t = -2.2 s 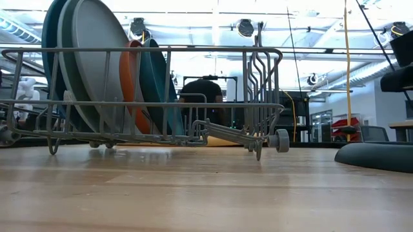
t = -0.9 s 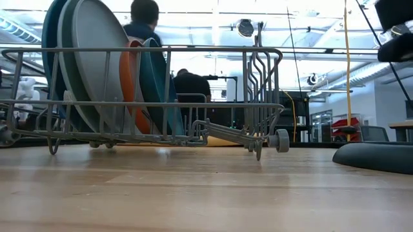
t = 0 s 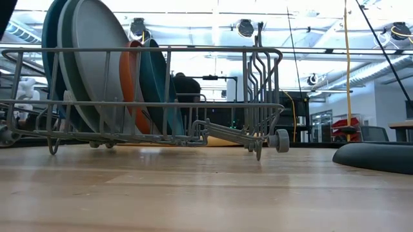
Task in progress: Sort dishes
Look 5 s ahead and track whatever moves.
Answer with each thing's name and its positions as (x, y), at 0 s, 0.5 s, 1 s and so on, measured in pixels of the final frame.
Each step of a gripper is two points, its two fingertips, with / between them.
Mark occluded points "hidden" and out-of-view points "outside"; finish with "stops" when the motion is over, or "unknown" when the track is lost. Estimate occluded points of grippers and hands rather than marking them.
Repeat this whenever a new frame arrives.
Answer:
robot's left gripper: outside outside outside outside (384, 145)/(386, 173) (395, 147)/(390, 194) (390, 155)/(383, 206) (395, 152)/(390, 203) (383, 145)/(380, 191) (386, 124)/(387, 168) (387, 124)/(389, 168)

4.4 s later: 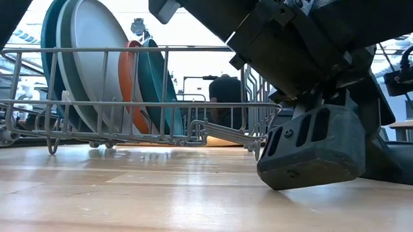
black plate: (391, 163) (393, 161) (394, 159) (396, 157) (398, 156) (393, 154) (392, 154) (388, 154) (387, 155) stops
gray wire dish rack with plates: (142, 98) (142, 98) (142, 98) (142, 98) (142, 98) (142, 98) (145, 99) (156, 102) (159, 103) stops
robot's left gripper: (386, 125)/(387, 169) (387, 124)/(389, 168) (388, 123)/(391, 167) (395, 125)/(398, 170) (397, 126)/(403, 171) (378, 122)/(384, 162) (370, 112)/(378, 147) (360, 113)/(363, 143) (367, 133)/(359, 165) (363, 131)/(355, 163) (362, 132)/(354, 163)

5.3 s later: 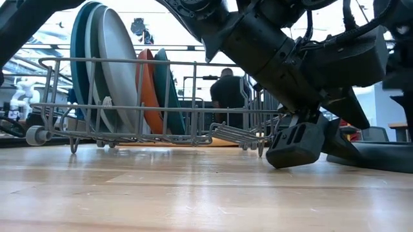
black plate: (381, 157) (385, 157) (385, 157) (382, 159) (376, 162) (372, 165) (372, 166) (372, 164) (377, 162) (378, 160) (383, 146)
robot's left gripper: (362, 133)/(353, 164) (359, 127)/(353, 157) (364, 123)/(359, 154) (349, 134)/(339, 166) (349, 166)/(324, 202) (349, 168)/(312, 199) (353, 173)/(319, 206) (362, 151)/(337, 188) (371, 125)/(357, 163) (370, 112)/(359, 151) (366, 83)/(357, 124)
robot's right gripper: outside (396, 112)/(396, 112) outside outside outside outside outside outside outside outside outside

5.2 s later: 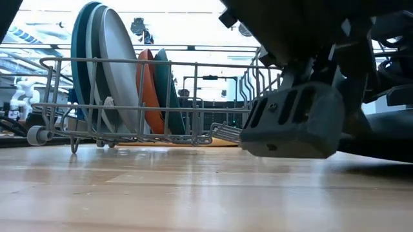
black plate: (386, 137) (388, 134) (388, 134) (388, 134) (387, 148) (381, 172) (373, 177) (367, 182) (364, 184) stops
robot's left gripper: (372, 72)/(364, 114) (380, 64)/(375, 106) (385, 62)/(383, 105) (391, 63)/(388, 106) (408, 75)/(402, 122) (407, 121)/(393, 173) (394, 100)/(372, 143) (378, 83)/(362, 123) (354, 21)/(366, 21) (281, 105)/(283, 106) (252, 206)/(252, 206)
robot's right gripper: outside outside outside outside outside outside outside outside (382, 152)/(382, 152) outside outside

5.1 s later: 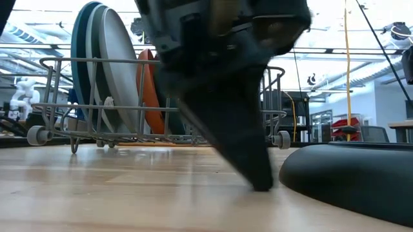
black plate: (364, 184) (377, 179) (379, 172) (377, 168) (377, 173) (344, 174) (263, 178) (181, 181) (132, 184) stops
robot's left gripper: (272, 201)/(273, 201) (326, 189)/(327, 189) (334, 160)/(335, 160) (346, 98)/(347, 98) (289, 150)/(290, 150) (327, 156)/(328, 156) (346, 144)/(347, 144) (351, 122)/(352, 122) outside (101, 6)/(101, 5) outside
robot's right gripper: outside outside outside outside outside outside outside outside outside (368, 160)/(363, 158) (329, 155)/(302, 138)

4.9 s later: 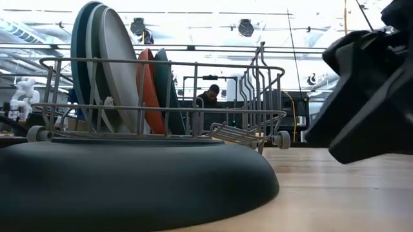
black plate: (132, 184) (132, 184) (128, 183) (126, 173) (127, 168) (160, 171) (314, 168) (314, 168) (326, 168) (277, 186) (248, 193)
gray wire dish rack with plates: (161, 103) (161, 103) (161, 103) (161, 104) (161, 104) (161, 104) (161, 104) (161, 104) (172, 108) stops
robot's left gripper: outside (2, 159)/outside outside (30, 193)/outside (56, 181)/outside (66, 157)/(14, 172) (112, 153)/(83, 161) (137, 141)/(126, 144) (180, 149)/(187, 146) (173, 155)/(170, 144) (146, 148)/(109, 143)
robot's right gripper: (332, 153)/(310, 141) (314, 194)/(286, 166) (293, 210)/(262, 184) (256, 188)/(239, 171) (249, 180)/(232, 162) (252, 165)/(230, 145) (238, 130)/(218, 119) (353, 129)/(321, 116) (375, 151)/(341, 137) (367, 140)/(311, 140) outside/(356, 120)

